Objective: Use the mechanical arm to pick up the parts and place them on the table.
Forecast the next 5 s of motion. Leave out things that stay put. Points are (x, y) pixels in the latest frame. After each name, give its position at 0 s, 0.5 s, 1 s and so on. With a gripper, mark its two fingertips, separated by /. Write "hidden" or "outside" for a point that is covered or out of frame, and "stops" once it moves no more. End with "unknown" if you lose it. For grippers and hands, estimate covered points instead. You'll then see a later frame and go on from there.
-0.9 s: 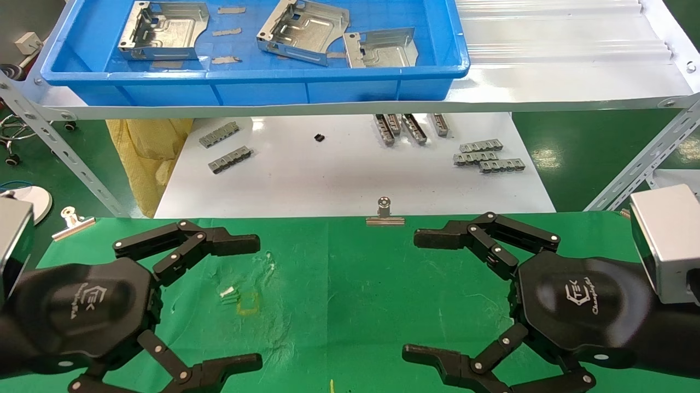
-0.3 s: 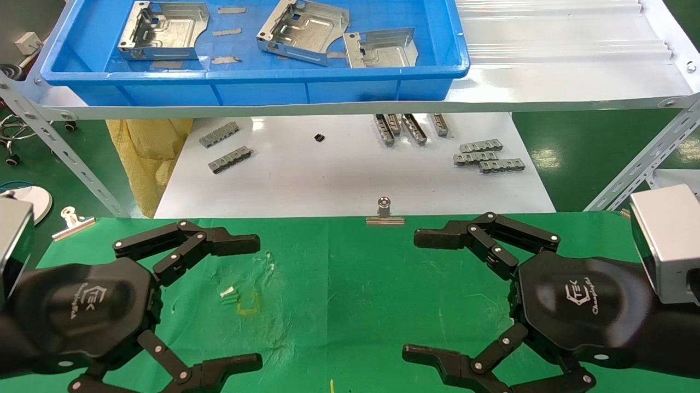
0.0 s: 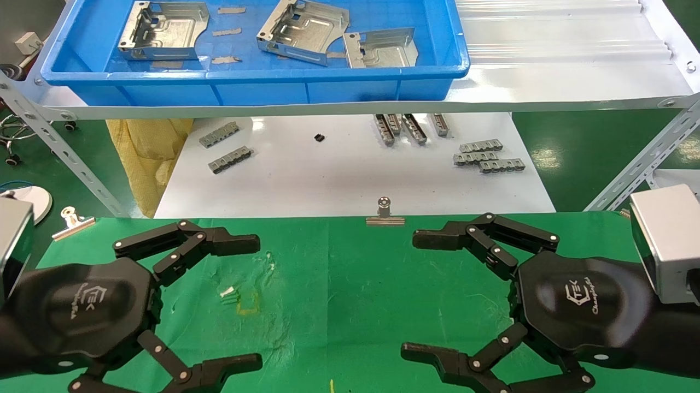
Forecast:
stamped metal bracket: (304, 29) (304, 29) (304, 29) (304, 29) (304, 29) (304, 29) (305, 30) (312, 34) (323, 48) (334, 62) (272, 255)
left gripper: (258, 243)/(260, 361) (258, 243)/(260, 361) (258, 236)/(261, 353) (269, 168)/(271, 261) (319, 24)/(302, 36) (313, 28)/(303, 34) (302, 28)/(294, 33) (301, 28)/(299, 31) (317, 25)/(315, 30) (334, 23)/(331, 29) (299, 222)/(299, 227)
right gripper: (413, 239)/(401, 350) (402, 252)/(392, 330) (393, 269)/(387, 306) (389, 282)/(388, 291) (389, 282)/(388, 291) (390, 279)/(388, 295) (395, 262)/(388, 314) (406, 246)/(395, 339) (411, 242)/(399, 346) (416, 238)/(404, 353) (416, 238)/(404, 353)

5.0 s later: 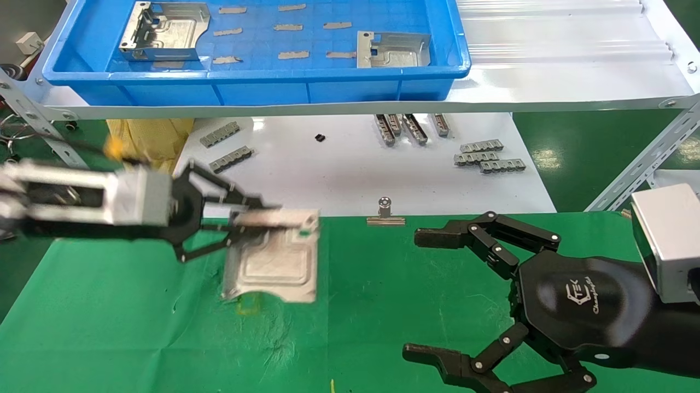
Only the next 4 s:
stamped metal bracket: (272, 255) (244, 293) (252, 299) stops
left gripper: (299, 222)/(299, 227) (265, 264)/(265, 269) (256, 252)/(258, 277) (250, 242)/(258, 282) (245, 231)/(258, 286) (246, 217)/(261, 280) (248, 210)/(261, 284) (254, 228)/(261, 327) (261, 251)/(261, 378)

